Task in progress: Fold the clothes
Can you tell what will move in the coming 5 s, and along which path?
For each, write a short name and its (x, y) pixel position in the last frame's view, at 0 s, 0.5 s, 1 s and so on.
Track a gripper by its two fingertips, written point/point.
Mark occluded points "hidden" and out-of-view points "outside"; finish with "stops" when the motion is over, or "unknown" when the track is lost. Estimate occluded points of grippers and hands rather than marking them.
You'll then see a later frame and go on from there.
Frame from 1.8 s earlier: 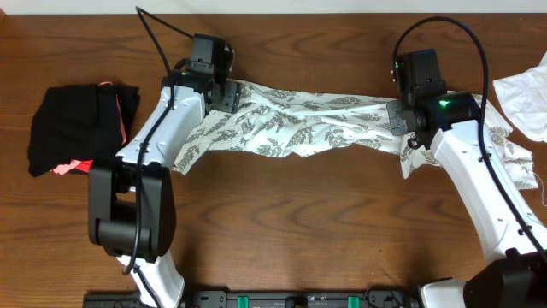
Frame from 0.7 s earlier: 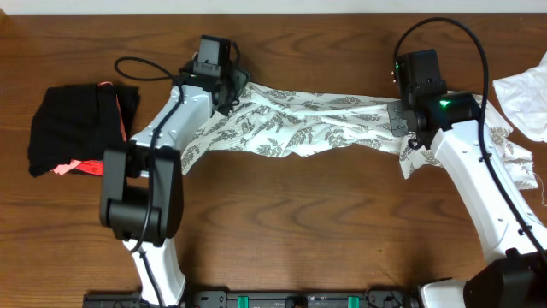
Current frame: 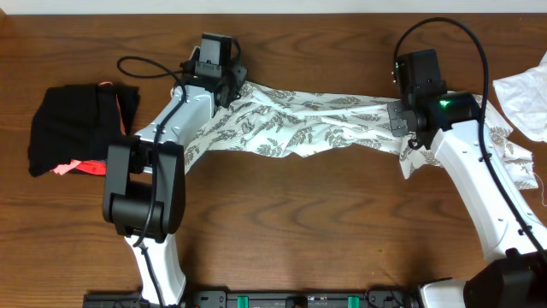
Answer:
robot's left gripper: (236, 76)/(241, 69) (241, 77)/(242, 76) (216, 46)/(217, 45) (198, 69)/(223, 67) (203, 95)/(232, 114) (231, 119)/(253, 144) (233, 116)/(254, 141) (229, 100)/(247, 124) (238, 111)/(238, 111) (235, 106)/(236, 107) (199, 45)/(200, 45)
robot's right gripper: (415, 112)/(415, 112) (415, 112)/(415, 112) (445, 99)/(445, 99) (449, 99)/(449, 99) (452, 100)/(452, 100) (461, 102)/(461, 102) (460, 104)/(460, 104) (458, 104)/(458, 104) (458, 104)/(458, 104) (458, 104)/(458, 104) (473, 89)/(473, 89)

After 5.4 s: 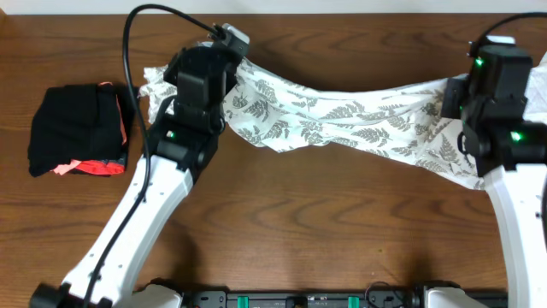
white fern-print dress: (344, 115) (350, 79) (344, 79) (332, 104) (325, 118) (319, 132) (315, 145) (318, 152) stops
robot's left gripper: (198, 42)/(199, 43) outside outside (191, 68)/(192, 69) (189, 102)/(190, 102) (190, 132)/(193, 133) (184, 140)/(198, 143) (184, 123)/(197, 126) (194, 139)/(202, 141) (198, 166)/(207, 167) (194, 174)/(205, 176)
robot's right gripper: (471, 83)/(471, 83) (462, 13)/(462, 13) (491, 13)/(491, 13) (476, 114)/(476, 114) (466, 140)/(466, 140) (449, 187)/(449, 187) (440, 189)/(452, 190) (427, 176)/(434, 177) (443, 154)/(458, 158) (431, 175)/(442, 178) (423, 202)/(434, 206)

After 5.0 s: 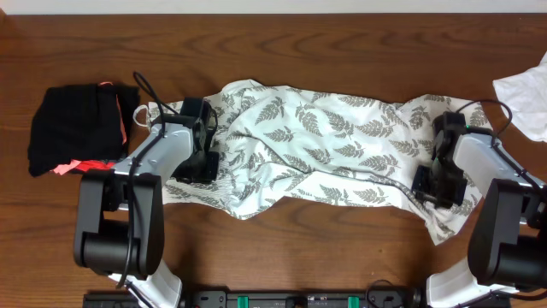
white fern-print dress: (319, 153) (318, 163) (318, 164) (318, 164) (318, 164) (315, 165) (309, 166) (300, 167) (286, 170) stops
robot's left gripper: (194, 174)/(205, 176) (159, 178)/(172, 176) (168, 176)/(178, 175) (190, 117)/(202, 116) (231, 134)/(241, 136) (236, 139)/(247, 141) stops
robot's right gripper: (423, 202)/(434, 206) (438, 212)/(448, 217) (435, 199)/(440, 202) (474, 136)/(492, 146) (499, 157)/(516, 173) (475, 144)/(489, 160) (427, 137)/(427, 137) (418, 134)/(418, 134) (355, 184)/(371, 177) (415, 158)/(439, 172) (433, 174)/(452, 196)

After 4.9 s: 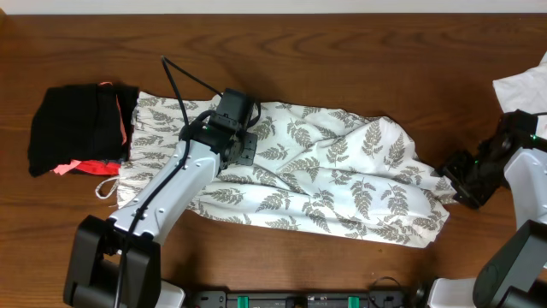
white fern-print dress: (286, 170) (286, 170) (287, 170) (318, 155) (340, 152) (340, 152) (340, 152) (344, 153) (363, 154) (382, 155) (397, 156)
robot's left gripper: (235, 142)/(246, 144) (235, 143)/(245, 146) (234, 144)/(245, 146) (234, 144)/(245, 147) (232, 148)/(243, 151) (233, 146)/(244, 149) (231, 138)/(242, 138) (235, 152)/(245, 152) (235, 152)/(245, 153) (231, 153)/(241, 153) (239, 151)/(247, 150)
robot's right gripper: (434, 173)/(453, 194) (435, 174)/(451, 195) (446, 170)/(446, 170) (513, 38)/(513, 38) (469, 98)/(488, 106) (462, 125)/(478, 133) (396, 155)/(418, 153) (359, 169)/(378, 163) (359, 171)/(378, 166) (403, 166)/(425, 167) (436, 170)/(457, 176)

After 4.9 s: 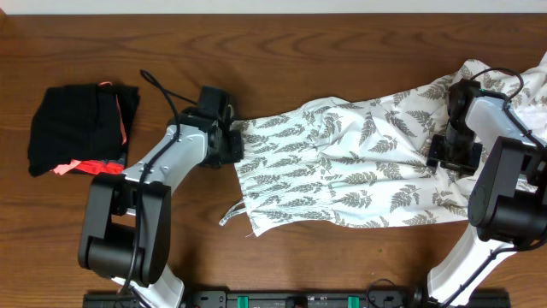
white fern-print dress: (397, 156) (397, 156) (397, 156) (394, 152) (379, 149) (379, 145) (379, 145) (369, 147) (361, 148) stops
robot's left gripper: (229, 151)/(238, 151) (291, 172)/(298, 174) (307, 189)/(314, 191) (287, 181)/(295, 183) (255, 161)/(262, 161) (239, 154)/(247, 153) (239, 153)/(246, 152) (229, 150)/(237, 148) (215, 147)/(222, 145) (230, 134)/(236, 133) (255, 144)/(262, 145)
robot's right gripper: (436, 170)/(458, 176) (433, 170)/(455, 175) (432, 172)/(454, 177) (425, 171)/(446, 177) (403, 165)/(425, 169) (428, 156)/(454, 164) (455, 162)/(482, 175) (522, 163)/(545, 185) (524, 165)/(545, 187) (484, 109)/(500, 119) (430, 112)/(451, 116)

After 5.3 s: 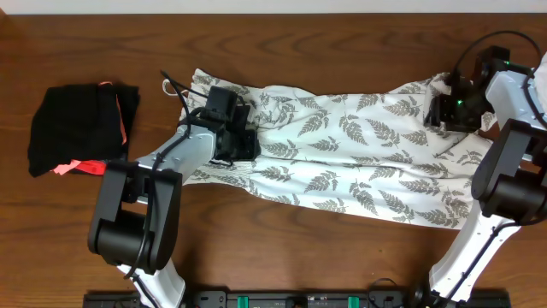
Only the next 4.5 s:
white fern-print dress: (357, 149) (350, 152) (355, 159) (359, 163) (360, 163) (360, 158) (361, 152) (361, 146) stops
robot's left gripper: (252, 148)/(259, 149) (235, 142)/(242, 142) (217, 140)/(224, 139) (219, 141)/(226, 140) (224, 141)/(231, 140) (228, 141)/(235, 140) (228, 141)/(235, 140) (228, 140)/(235, 139) (223, 73)/(231, 74) (236, 86)/(243, 87)
robot's right gripper: (427, 123)/(447, 127) (472, 130)/(500, 138) (508, 144)/(537, 159) (535, 80)/outside (473, 104)/(473, 104) (459, 116)/(459, 116) (439, 70)/(443, 70) (429, 69)/(444, 72) (437, 64)/(457, 68) (381, 129)/(395, 129)

